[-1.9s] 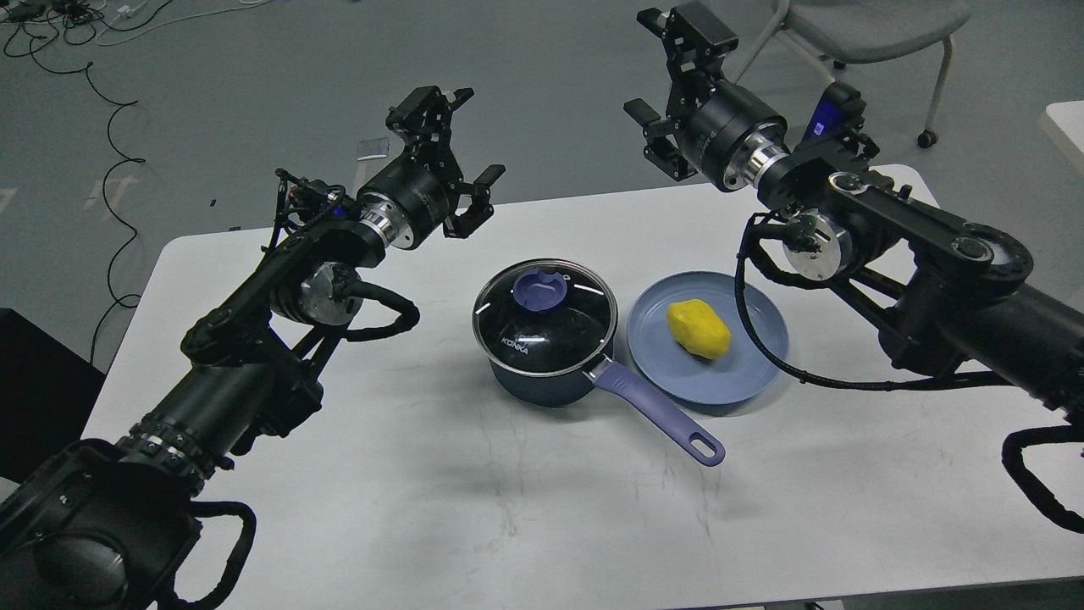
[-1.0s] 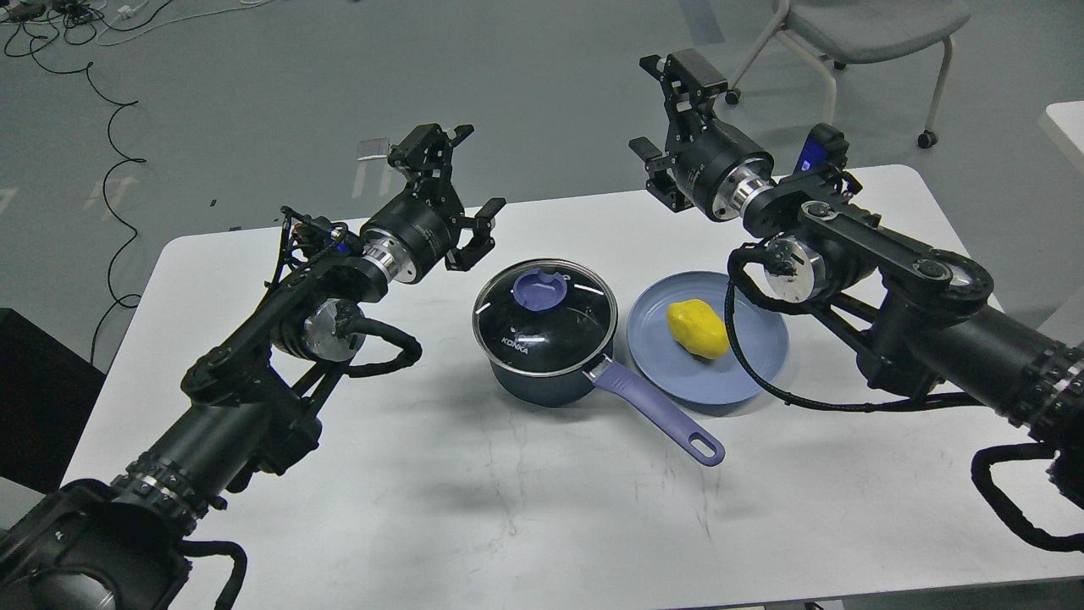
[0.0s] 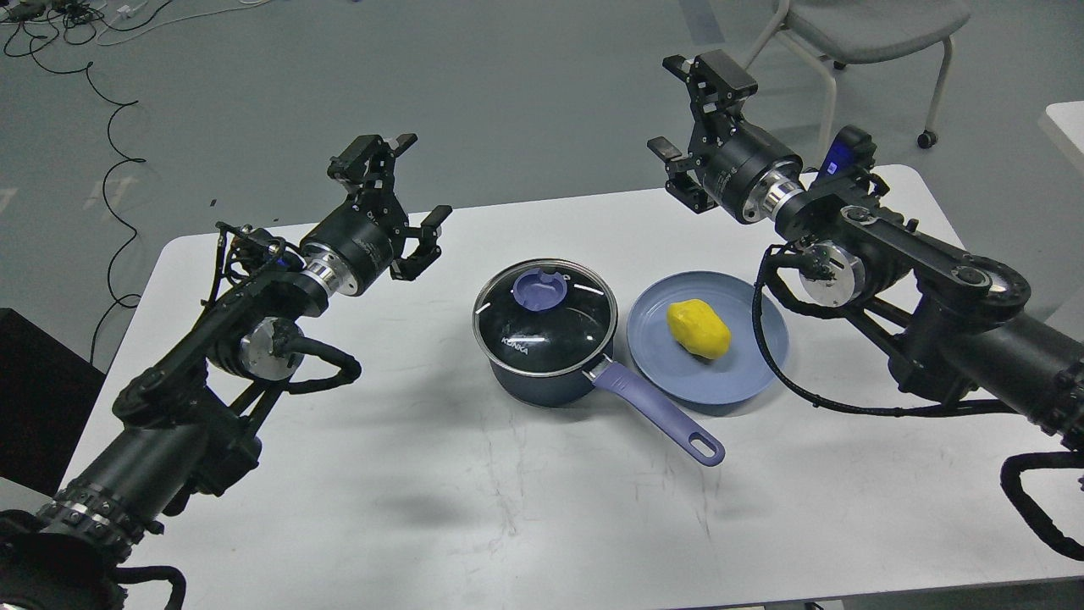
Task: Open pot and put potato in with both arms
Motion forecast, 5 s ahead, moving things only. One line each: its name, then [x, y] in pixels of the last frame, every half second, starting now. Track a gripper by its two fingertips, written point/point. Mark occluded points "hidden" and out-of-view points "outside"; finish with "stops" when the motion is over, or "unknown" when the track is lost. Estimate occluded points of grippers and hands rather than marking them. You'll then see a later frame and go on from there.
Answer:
robot's left gripper: [411, 133]/[446, 198] [381, 109]/[422, 175] [413, 113]/[387, 139] [554, 254]/[503, 216] [572, 282]/[524, 232] [576, 291]/[527, 245] [579, 306]/[532, 259] [571, 311]/[525, 265] [571, 306]/[544, 278] [571, 316]/[554, 297] [563, 293]/[546, 275]
robot's right gripper: [663, 61]/[647, 137] [663, 60]/[647, 136] [726, 39]/[701, 116] [776, 30]/[745, 107] [785, 44]/[756, 120] [785, 57]/[757, 132] [791, 62]/[763, 136] [788, 66]/[762, 140] [790, 72]/[765, 145] stops

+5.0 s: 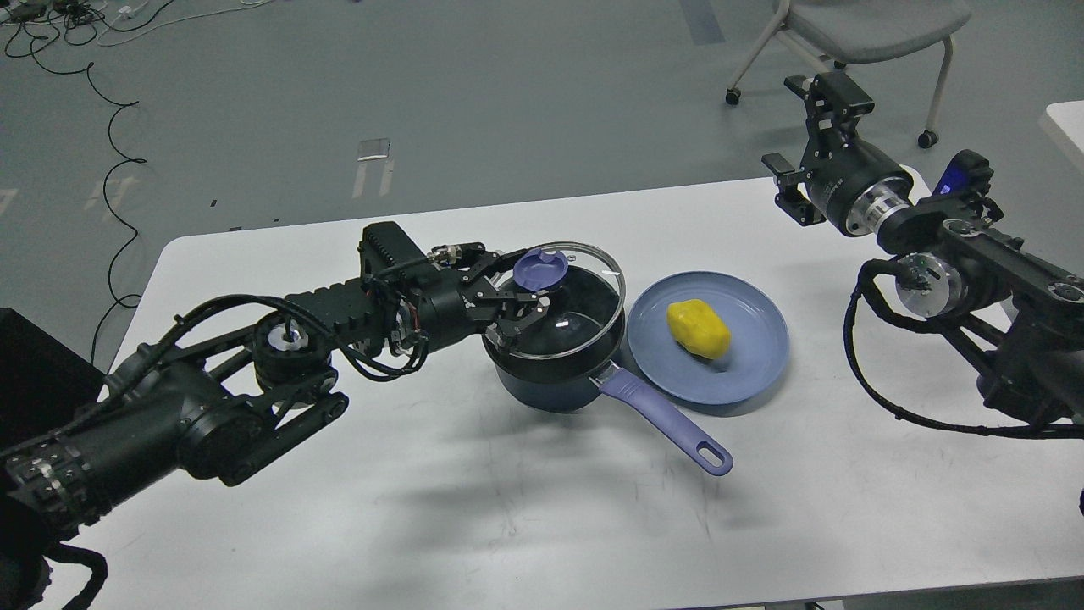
glass lid with blue knob: [552, 300] [471, 275] [412, 330] [372, 375] stops
robot's left gripper: [563, 291]/[546, 273] [471, 263]/[459, 250] [369, 325]/[357, 313] [376, 367]/[362, 356] [382, 365]/[362, 352] [392, 378]/[357, 356] [400, 392]/[354, 362] [307, 195]/[260, 202] [219, 45]/[225, 108] [214, 49]/[219, 111] [220, 58]/[224, 119]
robot's right gripper: [786, 79]/[762, 151] [785, 73]/[762, 146] [786, 74]/[763, 147] [786, 77]/[763, 149] [786, 77]/[763, 149] [786, 76]/[763, 148] [790, 74]/[767, 146] [681, 161]/[716, 200] [668, 297]/[720, 290] [653, 333]/[702, 314] [661, 322]/[689, 311]

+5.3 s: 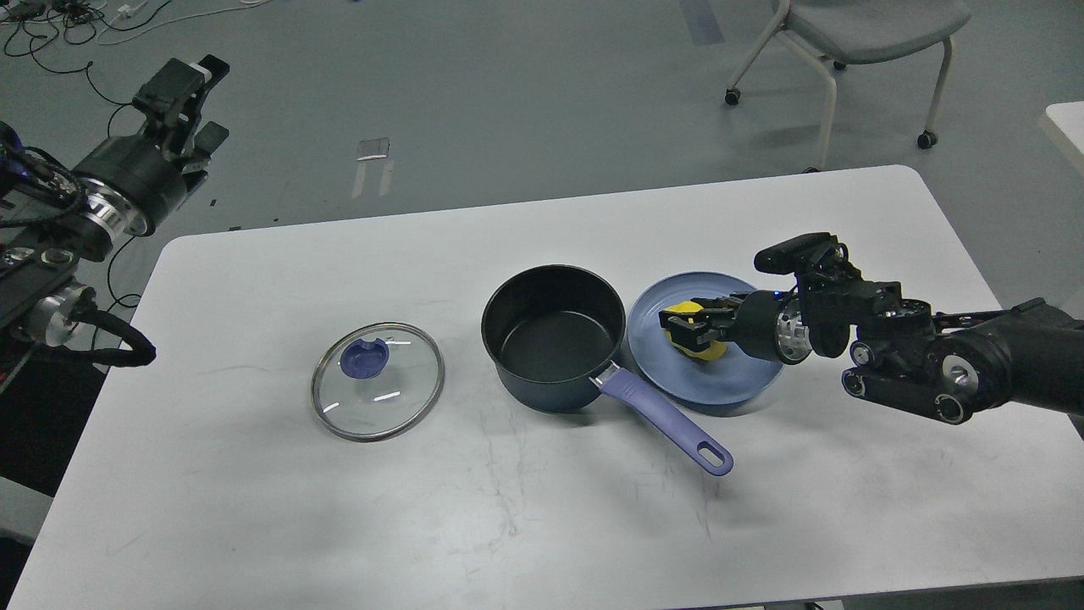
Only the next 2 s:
yellow potato: [694, 330] [675, 241] [584, 268] [535, 329] [534, 343]
robot's left gripper: [222, 62]/[226, 122] [226, 69]/[229, 129] [217, 66]/[221, 127] [208, 63]/[214, 124] [265, 55]/[289, 124]
robot's right gripper: [664, 324]/[686, 316] [645, 218]/[665, 209] [495, 280]/[522, 262] [487, 285]/[540, 263] [589, 24]/[610, 92]

